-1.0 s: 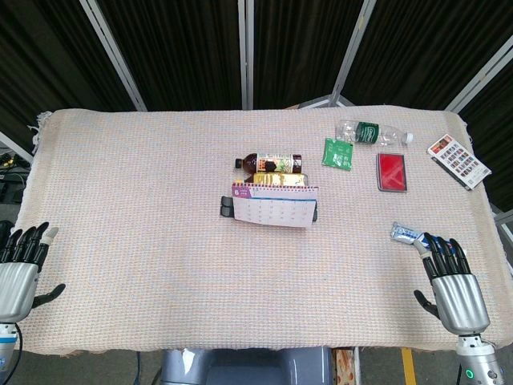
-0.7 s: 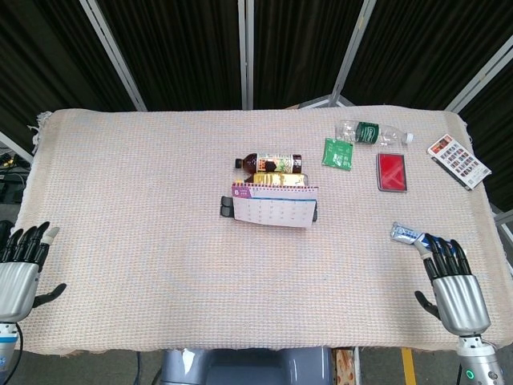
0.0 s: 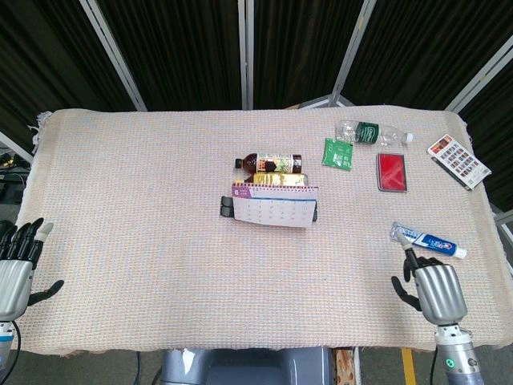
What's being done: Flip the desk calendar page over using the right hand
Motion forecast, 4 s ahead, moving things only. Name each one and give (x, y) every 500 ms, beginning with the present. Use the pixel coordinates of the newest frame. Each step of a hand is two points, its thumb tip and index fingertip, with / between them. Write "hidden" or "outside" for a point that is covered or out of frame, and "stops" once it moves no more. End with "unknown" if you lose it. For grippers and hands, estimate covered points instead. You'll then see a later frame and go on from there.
spiral-bound desk calendar: (275, 205) (275, 205) (275, 205) (275, 204) (274, 203) (271, 205) (268, 207) (270, 195) (272, 178)
left robot hand: (63, 282)/(52, 225) (57, 278)/(42, 221) (58, 276)/(41, 218) (60, 277)/(44, 219) (62, 277)/(47, 219) stops
right robot hand: (394, 278)/(398, 233) (321, 271)/(322, 234) (288, 261)/(293, 229) (298, 253)/(306, 224) (298, 248)/(308, 219) (287, 247)/(297, 216) (277, 246)/(281, 215) (282, 238)/(276, 201) (277, 210)/(284, 168)

